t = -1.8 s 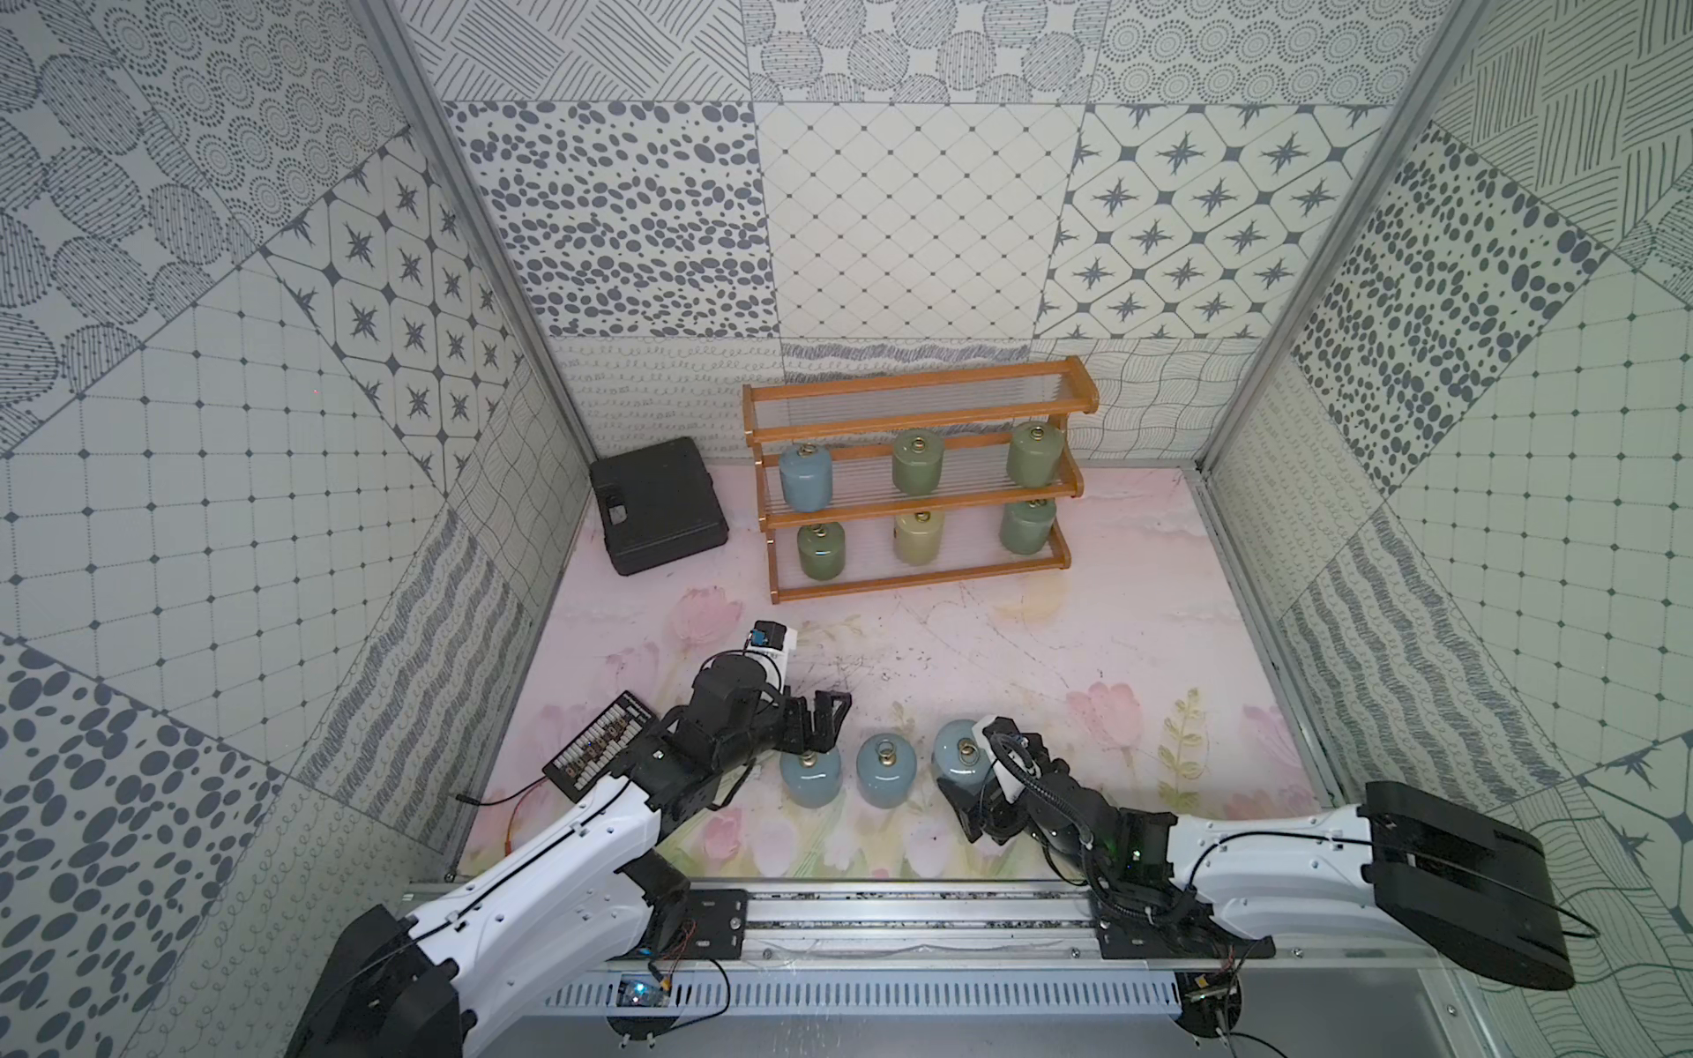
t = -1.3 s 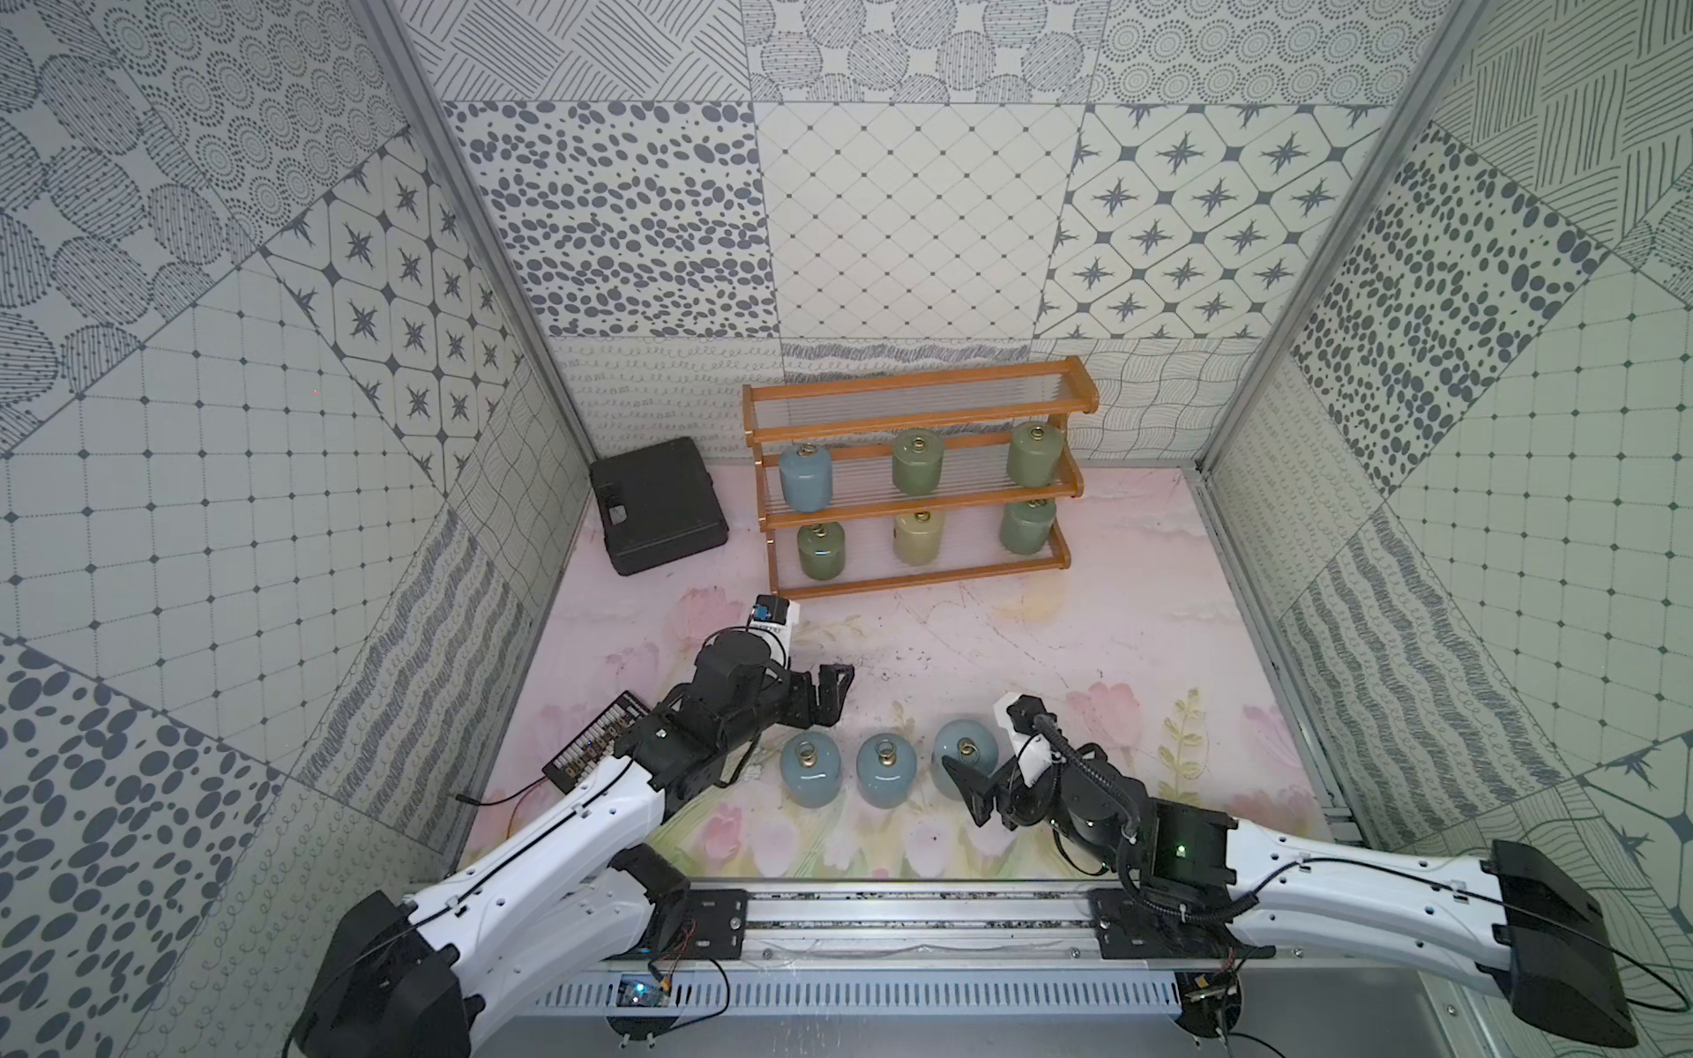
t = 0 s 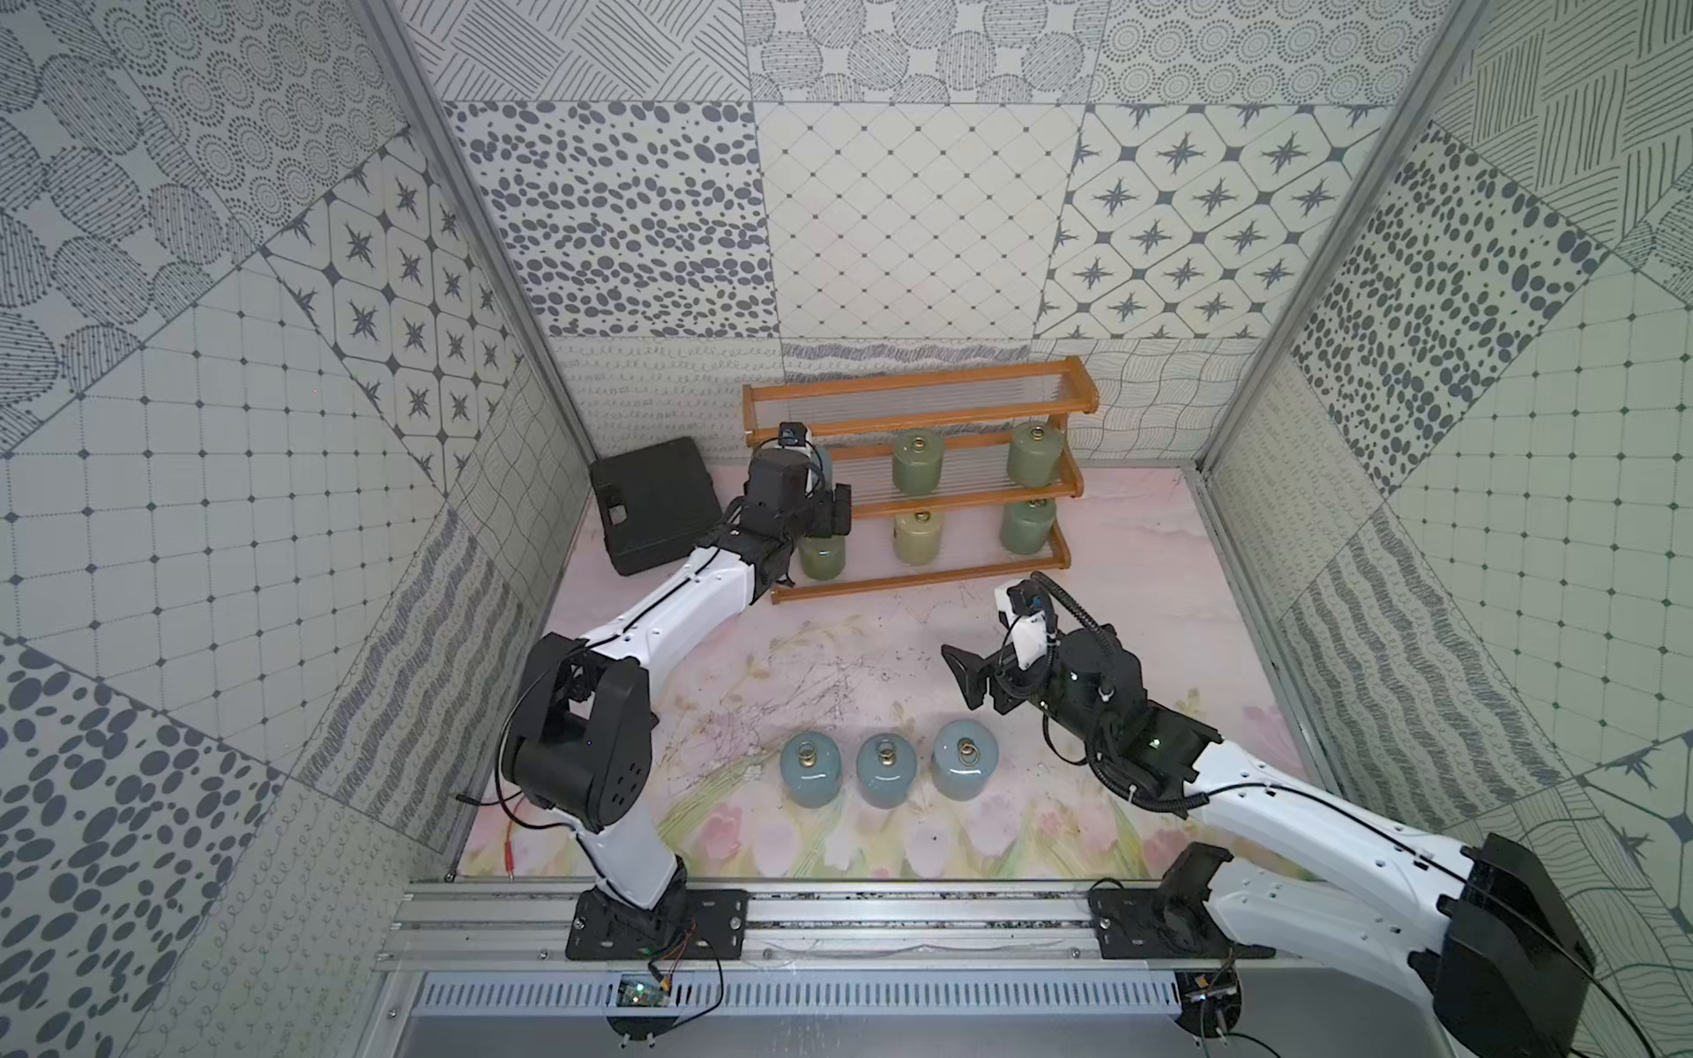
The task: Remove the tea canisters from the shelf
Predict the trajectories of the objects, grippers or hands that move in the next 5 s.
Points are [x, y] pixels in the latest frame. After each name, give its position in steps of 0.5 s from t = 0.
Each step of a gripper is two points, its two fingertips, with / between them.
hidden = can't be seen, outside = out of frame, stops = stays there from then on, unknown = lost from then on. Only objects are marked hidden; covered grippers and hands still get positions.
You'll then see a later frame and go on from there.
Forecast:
blue tea canister: [807, 476] [807, 476] [807, 476] [807, 476] [807, 476] [809, 476] [813, 478] [814, 501] [803, 568] [793, 632] [795, 673]
robot's left gripper: [782, 489]/[845, 492] [783, 469]/[844, 471] [789, 456]/[846, 458] [800, 452]/[849, 454] [798, 454]/[846, 457] [802, 456]/[851, 459] [806, 461]/[853, 465] [805, 479]/[853, 485] [788, 547]/[838, 554] [766, 614]/[817, 618] [778, 652]/[828, 655]

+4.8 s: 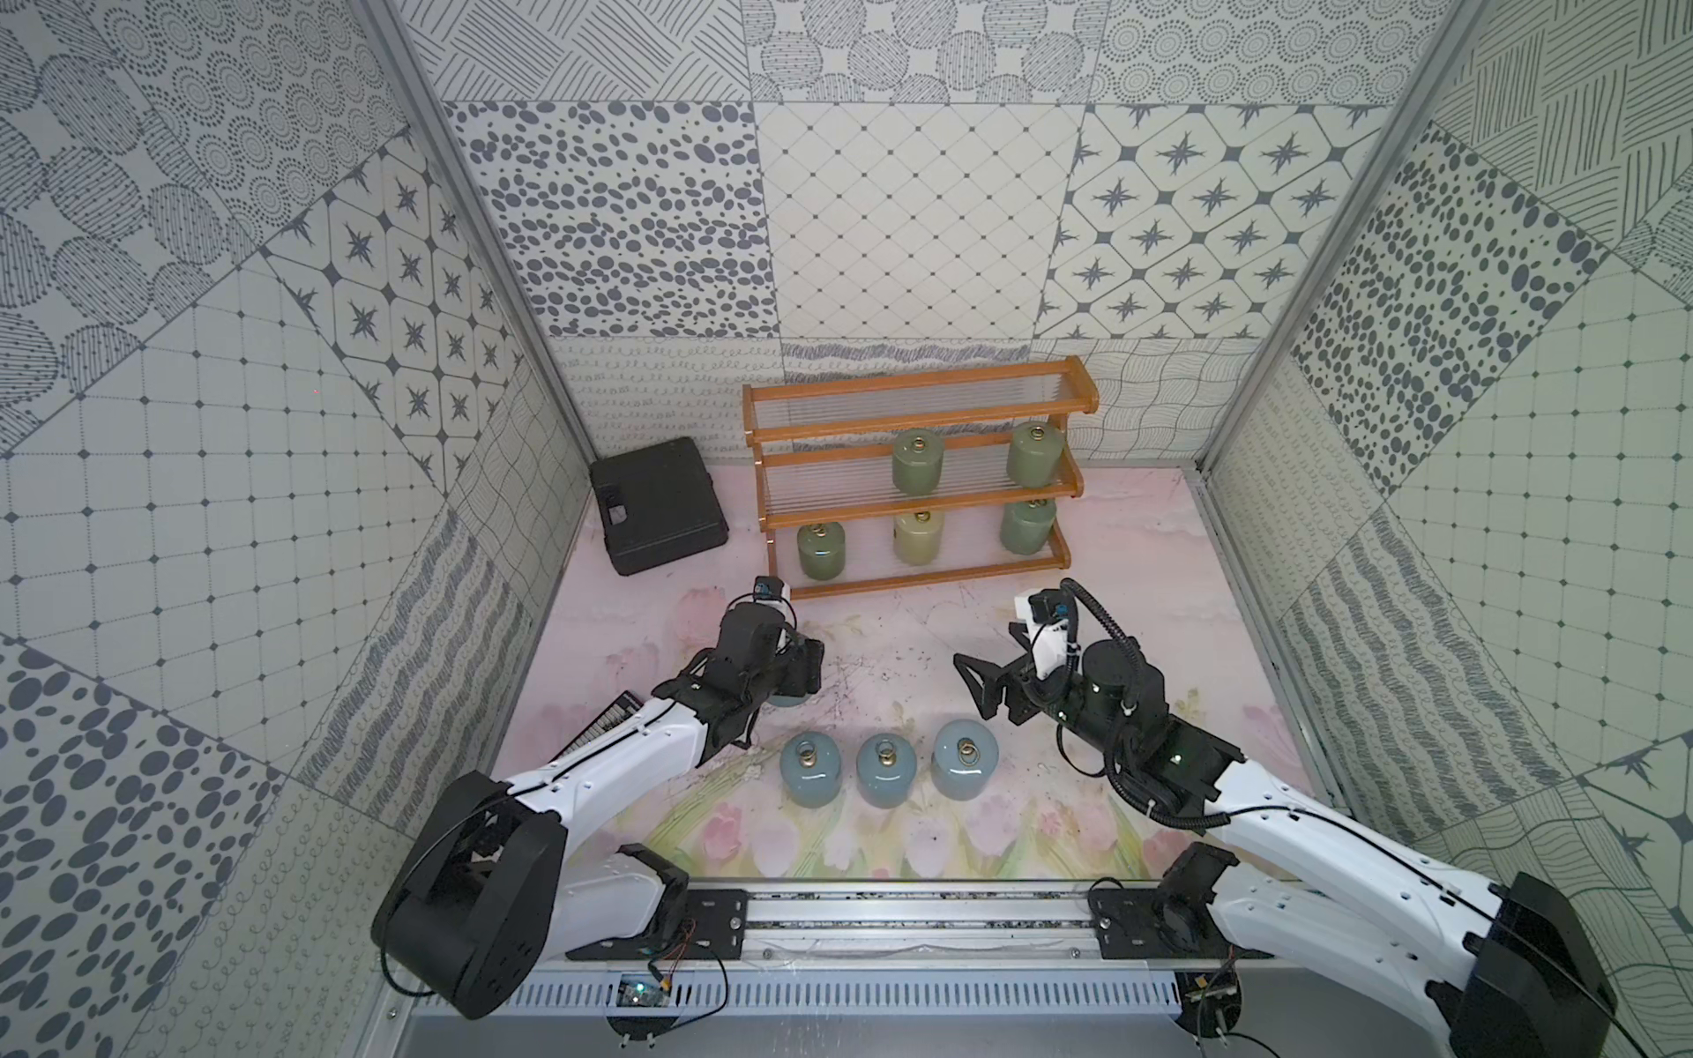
robot's left gripper: [770, 644]/[820, 648] [790, 660]/[838, 664] [803, 654]/[851, 657] [801, 658]/[850, 661] [798, 665]/[851, 668] [789, 667]/[846, 670] [787, 664]/[845, 668] [782, 649]/[845, 653] [773, 623]/[838, 628] stops
robot's right gripper: [955, 658]/[1009, 629] [955, 660]/[1008, 630] [955, 659]/[1008, 631] [953, 661]/[1006, 633] [954, 662]/[1006, 634] [954, 663]/[1007, 635] [954, 663]/[1006, 635] [953, 663]/[1007, 635] [958, 590]/[1017, 568] [1020, 496]/[1080, 489] [1015, 467]/[1073, 458]

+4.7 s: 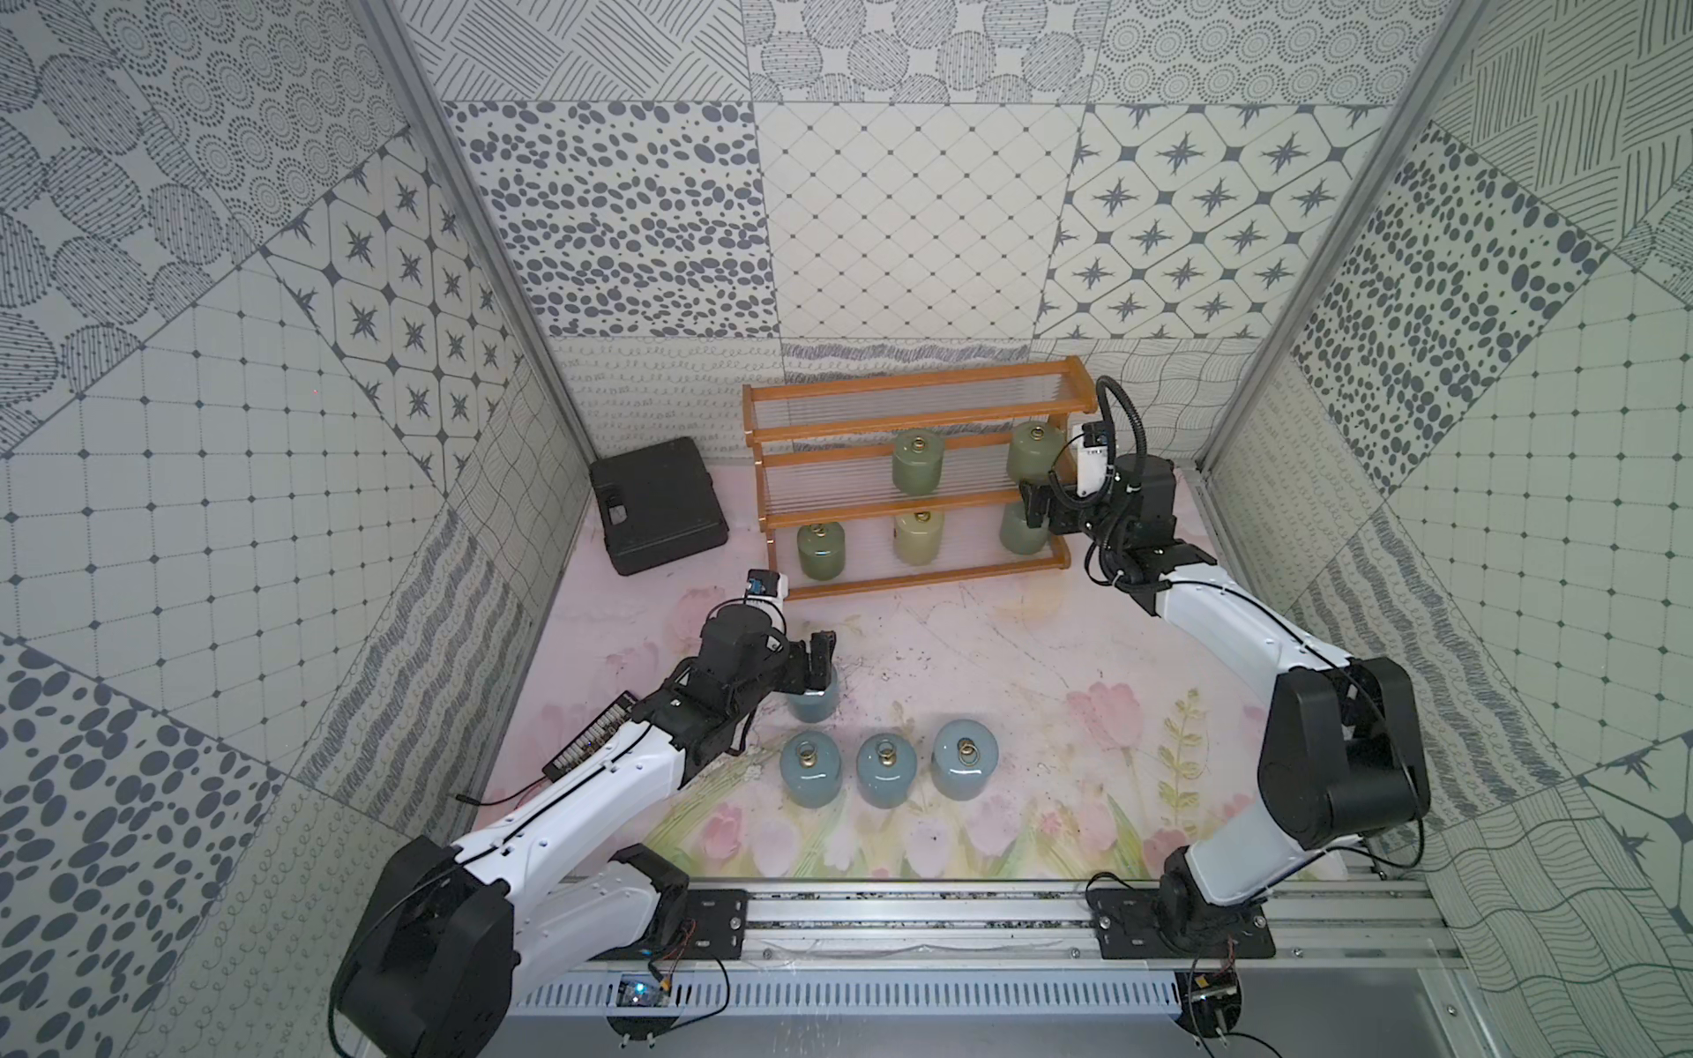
green tea canister: [1034, 452] [1034, 452] [1034, 452] [1034, 452] [1036, 454] [1036, 468] [1013, 509] [975, 572] [962, 629] [957, 648] [955, 660]
robot's right gripper: [1020, 483]/[1078, 476] [1012, 465]/[1068, 456] [1008, 445]/[1064, 435] [1005, 439]/[1060, 430] [1008, 437]/[1052, 430] [1006, 453]/[1049, 442] [988, 490]/[1029, 475] [940, 564]/[979, 544] [930, 627]/[970, 606] [926, 646]/[966, 626] [918, 651]/[958, 632]

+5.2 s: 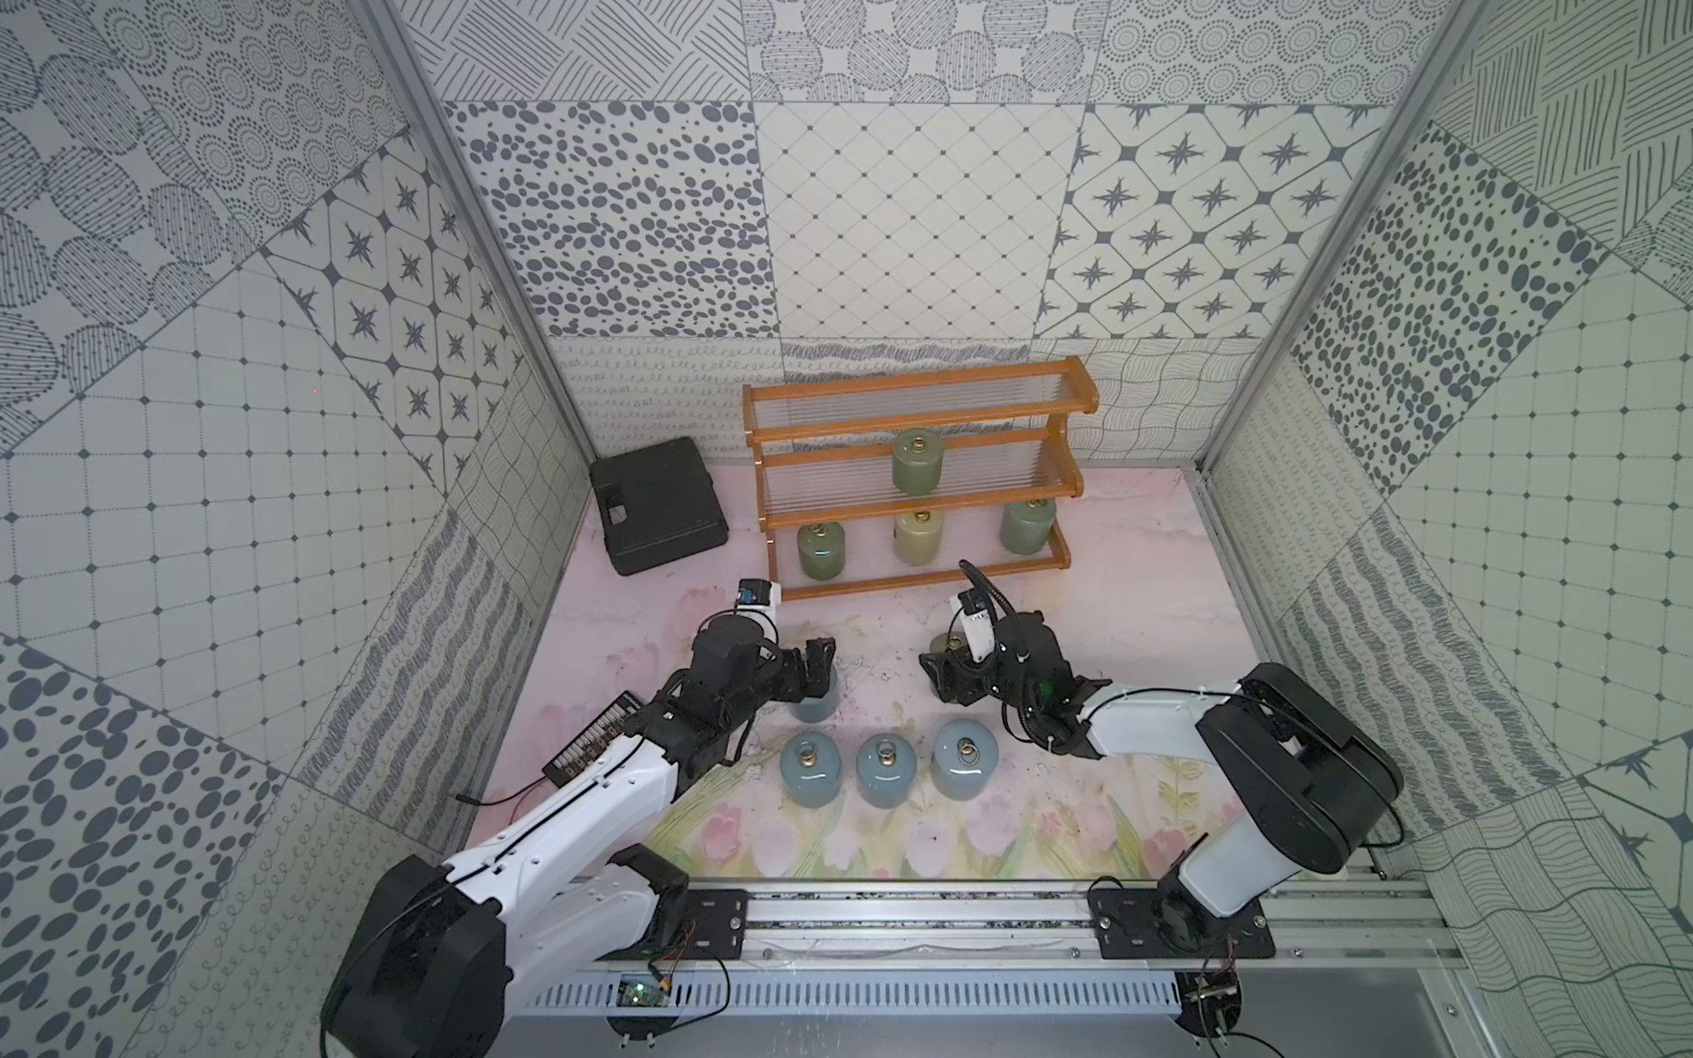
robot's left gripper: [771, 641]/[832, 644] [771, 641]/[832, 644] [771, 643]/[832, 645] [772, 643]/[833, 645] [771, 646]/[832, 647] [771, 643]/[831, 644] [794, 592]/[855, 599] [847, 519]/[906, 534] [875, 474]/[933, 493] [886, 454]/[943, 475] [895, 443]/[951, 465]
robot's right gripper: [920, 660]/[960, 640] [918, 660]/[958, 641] [914, 661]/[957, 641] [916, 664]/[961, 644] [921, 666]/[967, 645] [923, 657]/[972, 635] [946, 626]/[1002, 606] [975, 612]/[1033, 598] stops

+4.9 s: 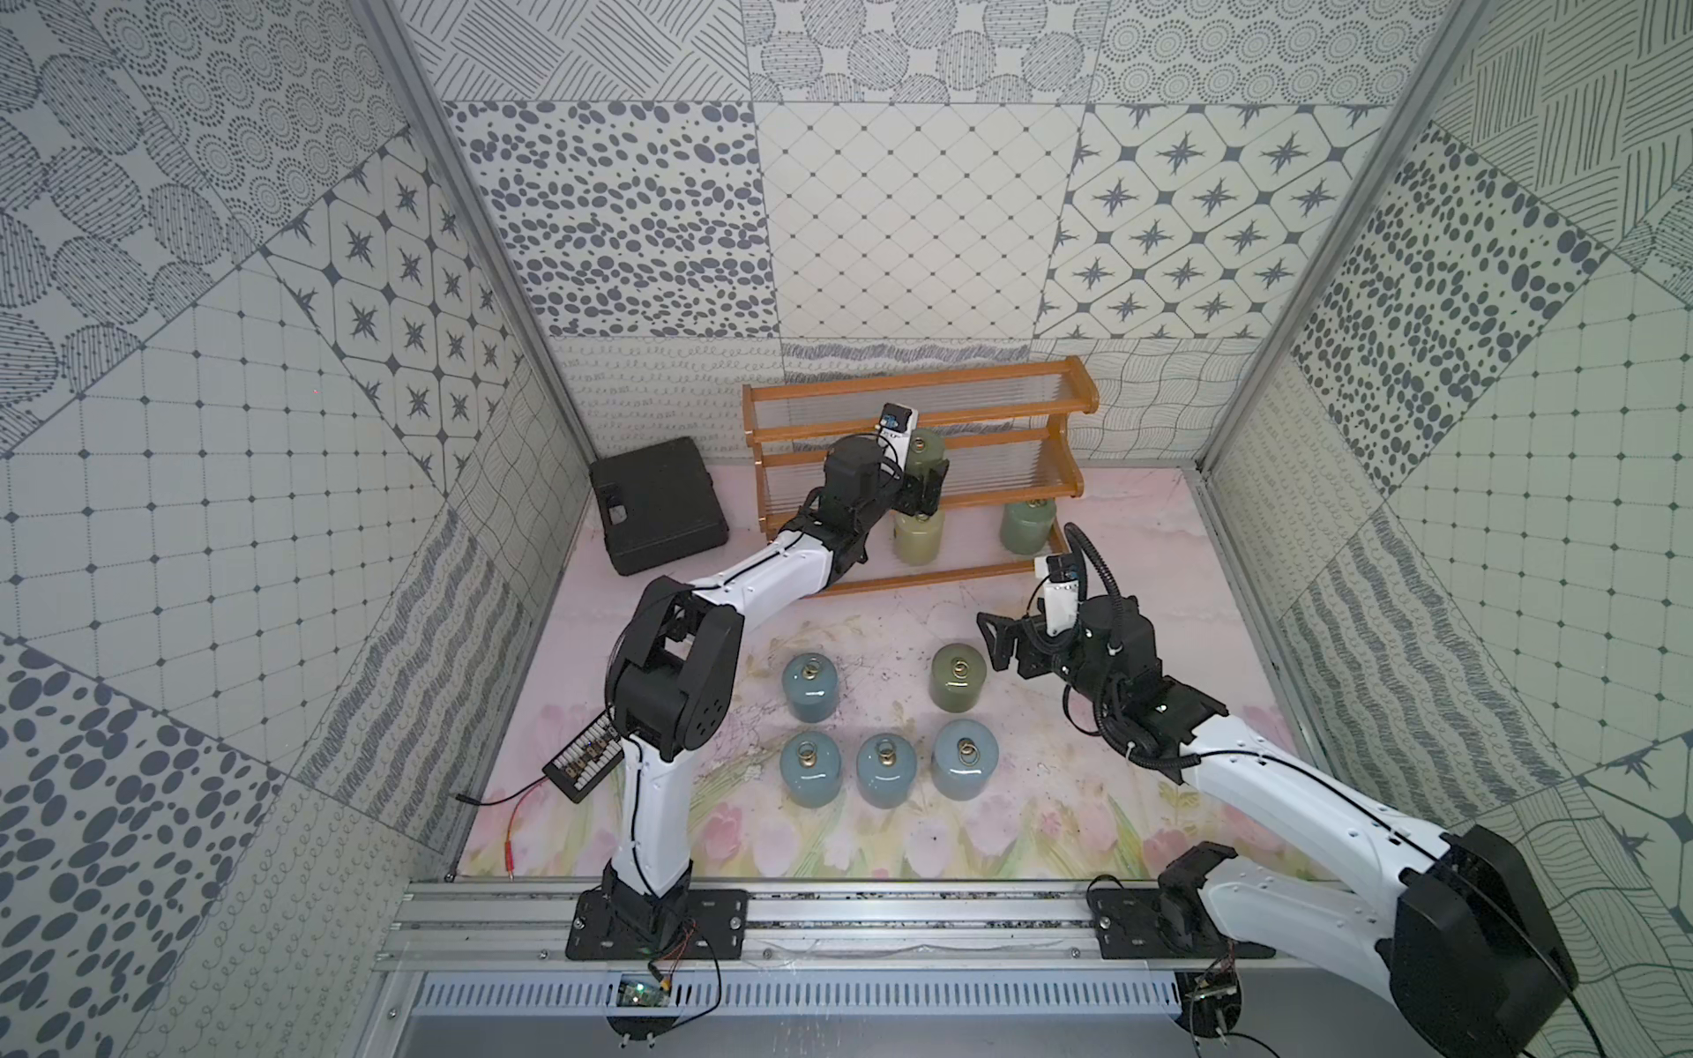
green tea canister: [918, 463] [918, 463] [918, 461] [919, 460] [920, 462] [920, 463] [916, 467] [910, 484] [905, 532] [893, 577] [887, 603]
robot's left gripper: [894, 444]/[950, 465] [896, 445]/[951, 467] [900, 426]/[955, 448] [905, 420]/[958, 443] [908, 426]/[960, 451] [912, 430]/[957, 453] [912, 434]/[954, 456] [905, 450]/[948, 472] [897, 496]/[940, 520] [883, 557]/[925, 579] [878, 576]/[921, 592]

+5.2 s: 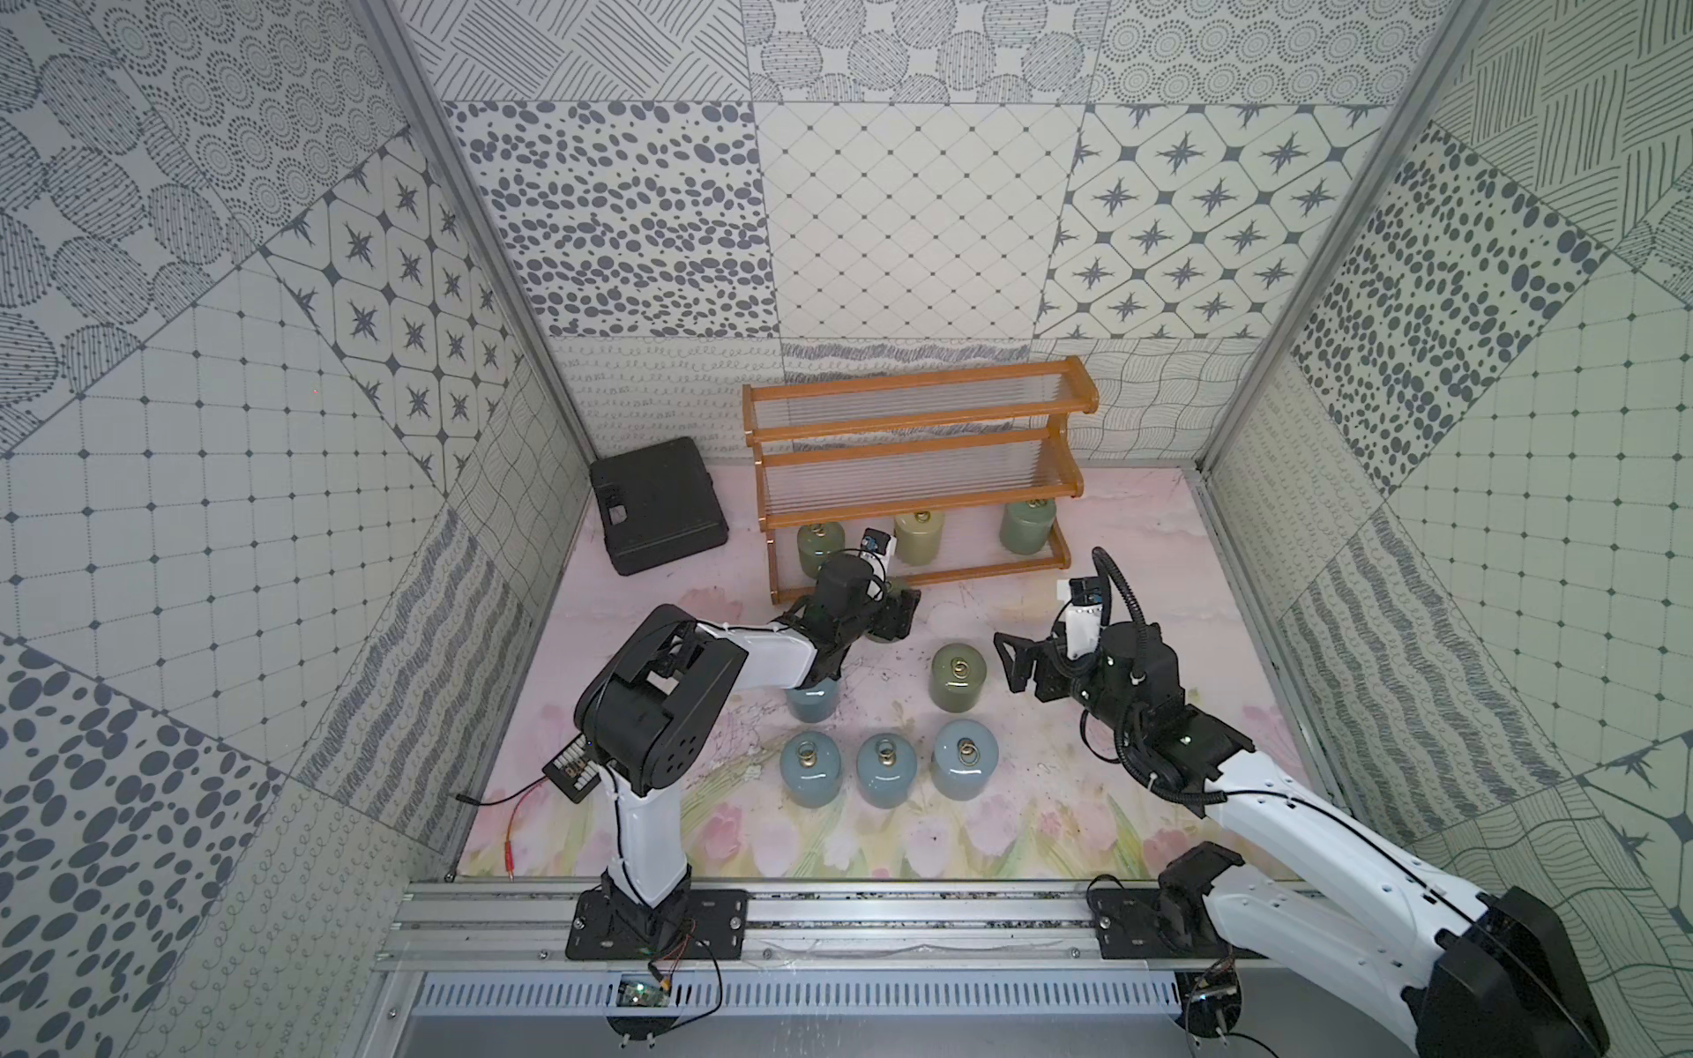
green tea canister: [886, 608] [884, 611] [884, 614] [884, 622] [884, 619] [884, 619] [883, 620] [877, 629] [873, 652] [876, 672] [878, 674]
robot's left gripper: [878, 581]/[921, 596] [876, 584]/[920, 597] [874, 586]/[918, 599] [872, 593]/[919, 607] [871, 584]/[921, 599] [883, 557]/[930, 571] [873, 582]/[914, 596] [869, 594]/[907, 606] [863, 617]/[902, 629] [867, 635]/[907, 646] [869, 643]/[911, 653]

